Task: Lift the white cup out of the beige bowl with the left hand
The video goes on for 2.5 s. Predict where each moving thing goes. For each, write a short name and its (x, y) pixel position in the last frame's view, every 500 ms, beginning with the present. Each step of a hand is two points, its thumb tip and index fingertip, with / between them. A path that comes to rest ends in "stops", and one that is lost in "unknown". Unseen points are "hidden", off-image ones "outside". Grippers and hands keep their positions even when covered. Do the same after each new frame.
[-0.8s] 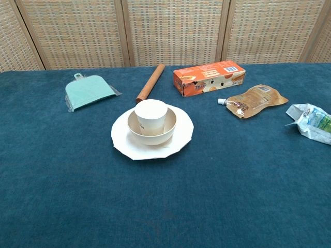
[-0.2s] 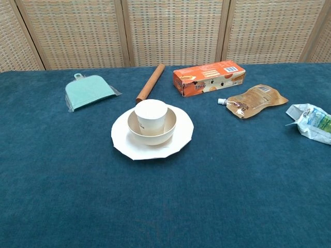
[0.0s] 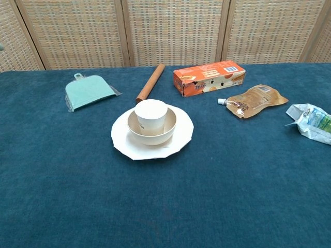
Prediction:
white paper cup: (152, 120) (152, 120) (152, 120) (149, 107) (112, 84) (78, 107)
left robot hand: outside (90, 106)/(115, 66) (143, 127)/(166, 97) (145, 113)/(160, 91) (109, 89)/(123, 68) (75, 113)/(88, 94)

